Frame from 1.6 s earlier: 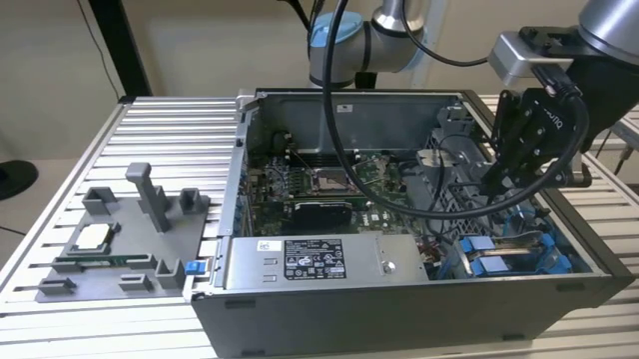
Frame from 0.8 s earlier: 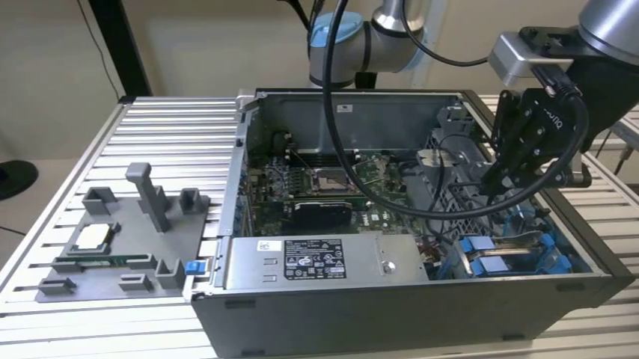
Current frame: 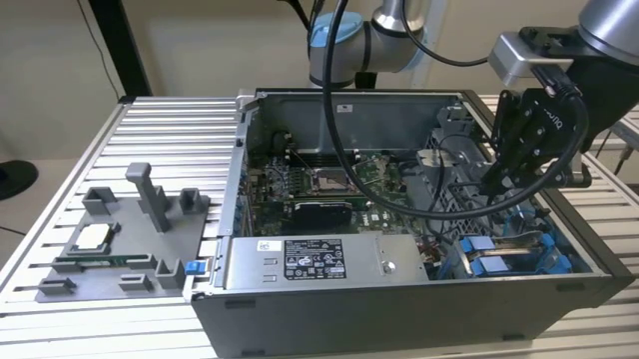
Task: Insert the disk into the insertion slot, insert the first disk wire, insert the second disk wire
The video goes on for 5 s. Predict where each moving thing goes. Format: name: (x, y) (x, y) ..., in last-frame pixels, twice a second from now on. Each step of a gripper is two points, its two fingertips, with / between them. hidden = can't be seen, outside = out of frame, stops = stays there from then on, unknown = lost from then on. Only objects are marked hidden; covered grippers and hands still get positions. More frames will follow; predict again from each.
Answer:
black disk cable: (461, 198) (464, 202) (466, 205) (469, 208) (471, 209) (471, 209) (474, 211) (478, 213) (482, 213) (485, 213) (489, 213)
gripper: (492, 186)/(492, 186) (493, 190)/(493, 190) (500, 200)/(500, 200) (508, 211)/(508, 211) (511, 215)/(511, 215) (511, 215)/(511, 215) (513, 217)/(513, 217) (516, 221)/(516, 221) (518, 222)/(518, 222) (523, 223)/(523, 223) (529, 224)/(529, 224)

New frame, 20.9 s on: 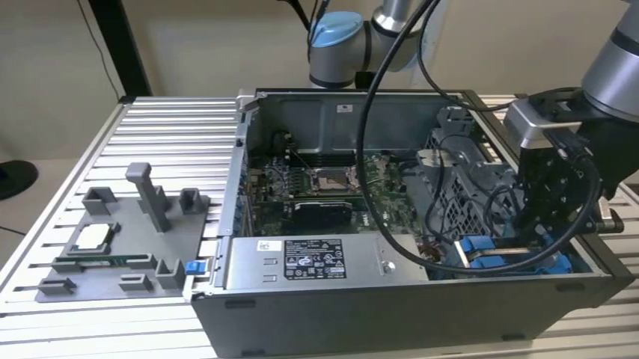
gripper: (525, 229)/(525, 229) (527, 226)/(527, 226) (530, 222)/(530, 222) (534, 216)/(534, 216) (537, 212)/(537, 212) (538, 211)/(538, 211) (540, 211)/(540, 211) (549, 210)/(549, 210) (556, 209)/(556, 209) (546, 176)/(591, 233) (544, 176)/(589, 233)

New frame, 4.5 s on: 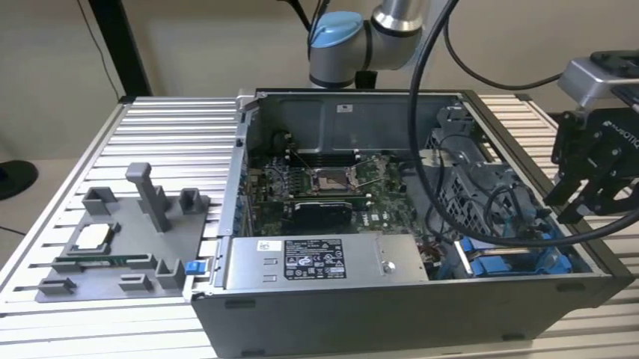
gripper: (546, 176)/(591, 233) (544, 176)/(589, 233) (542, 172)/(584, 229) (540, 169)/(580, 227) (542, 171)/(581, 230) (543, 174)/(583, 234) (543, 174)/(583, 234) (543, 175)/(582, 235) (542, 176)/(581, 236) (539, 172)/(575, 233) (539, 171)/(573, 233)

